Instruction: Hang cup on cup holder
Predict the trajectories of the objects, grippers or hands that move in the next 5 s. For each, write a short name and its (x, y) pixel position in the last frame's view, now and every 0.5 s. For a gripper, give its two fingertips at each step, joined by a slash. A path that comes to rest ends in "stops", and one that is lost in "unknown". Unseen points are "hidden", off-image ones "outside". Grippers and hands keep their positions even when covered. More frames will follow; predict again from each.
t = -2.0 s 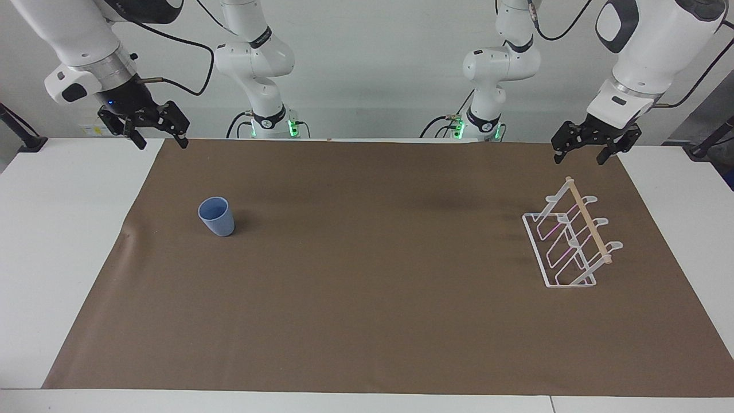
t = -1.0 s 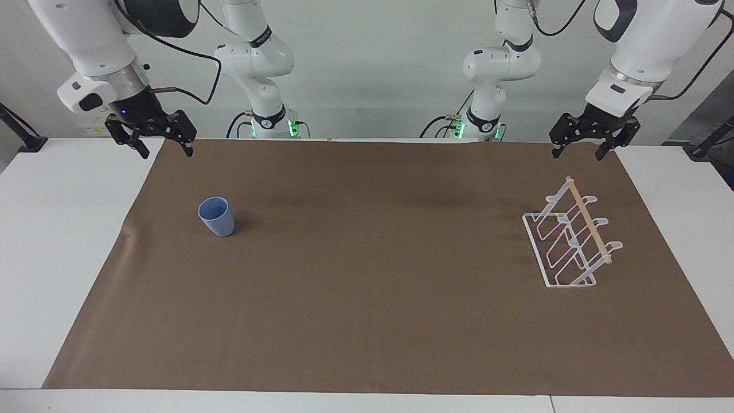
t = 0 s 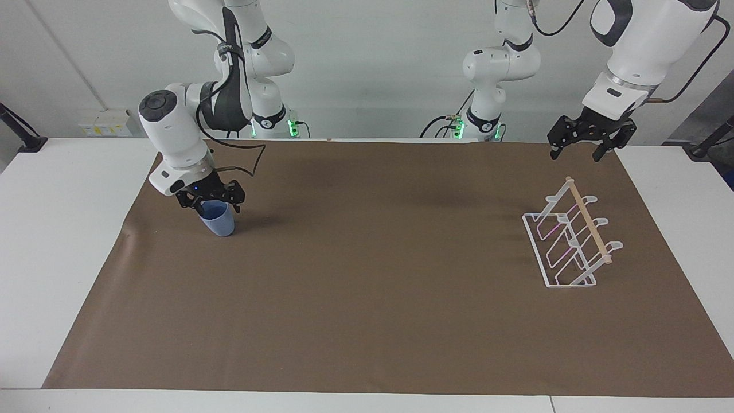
blue cup: (217, 216) (217, 216) (217, 216) (218, 216) (218, 216) (218, 216) (218, 216) (217, 221) (217, 220) (253, 214) (335, 198)
robot's left gripper: (557, 156)/(596, 157) (556, 156)/(595, 157) (555, 156)/(595, 157) (555, 157)/(594, 157) (554, 157)/(594, 157) (554, 156)/(593, 157) (554, 156)/(593, 157) (554, 156)/(593, 157) (550, 156)/(588, 157) (540, 155)/(571, 155) (525, 148)/(545, 143)
robot's right gripper: (203, 213)/(237, 210) (212, 221)/(245, 217) (214, 221)/(247, 218) (214, 220)/(247, 217) (214, 216)/(247, 213) (214, 215)/(246, 212) (218, 217)/(243, 214) (228, 217)/(230, 217) (228, 215)/(229, 215) (254, 204)/(256, 203) (339, 185)/(340, 184)

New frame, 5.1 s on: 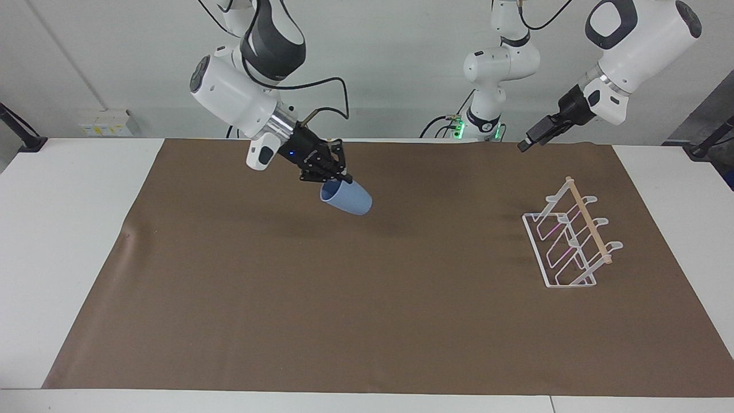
blue cup: (345, 196) (426, 169) (451, 155) (454, 154) (453, 154) (451, 156) (451, 156) (456, 157) (480, 168) (518, 182) (560, 197)
robot's left gripper: (524, 148)/(542, 142) (502, 152)/(501, 131) (501, 160)/(489, 137) (482, 160)/(471, 139) (475, 171)/(464, 151) (468, 173)/(461, 159) (468, 174)/(461, 159) (472, 175)/(464, 160) (499, 187)/(494, 172) (532, 193)/(534, 178) (582, 207)/(589, 192)
robot's right gripper: (348, 183)/(350, 182) (430, 153)/(432, 152) (454, 137)/(455, 135) (455, 136)/(456, 134) (454, 136)/(456, 135) (452, 139)/(454, 137) (451, 140)/(456, 135) (437, 146)/(463, 120) (419, 159)/(450, 133) (339, 180)/(370, 155) (246, 171)/(283, 154)

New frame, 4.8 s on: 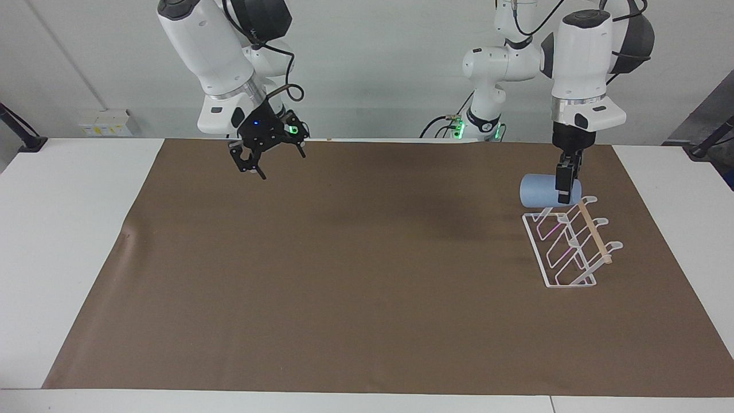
blue cup: (550, 190) (578, 208) (595, 223) (590, 229) (589, 230) (594, 232) (591, 239) (585, 244) (568, 251) (559, 256) (559, 256)
robot's left gripper: (565, 200)/(571, 185) (603, 221)/(615, 205) (608, 232)/(623, 215) (601, 237)/(616, 220) (601, 239)/(615, 222) (608, 240)/(622, 223) (604, 249)/(618, 232) (597, 252)/(611, 236) (596, 253)/(611, 236) (589, 254)/(603, 235) (568, 256)/(583, 239)
robot's right gripper: (267, 176)/(303, 157) (213, 162)/(254, 154) (205, 186)/(243, 182) (184, 181)/(222, 179) stops

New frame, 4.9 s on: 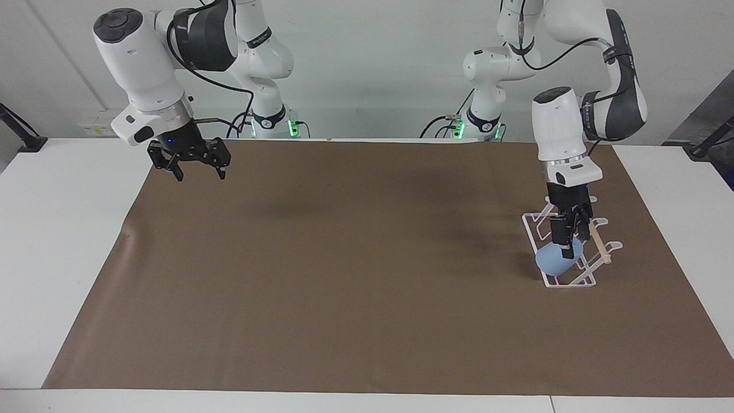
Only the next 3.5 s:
robot's left gripper: (573, 256)/(588, 238) (559, 256)/(570, 239) (556, 250)/(561, 232) (556, 220)/(565, 200) (571, 195)/(599, 183) (559, 163)/(598, 164) (562, 151)/(602, 153) (564, 154)/(604, 156)

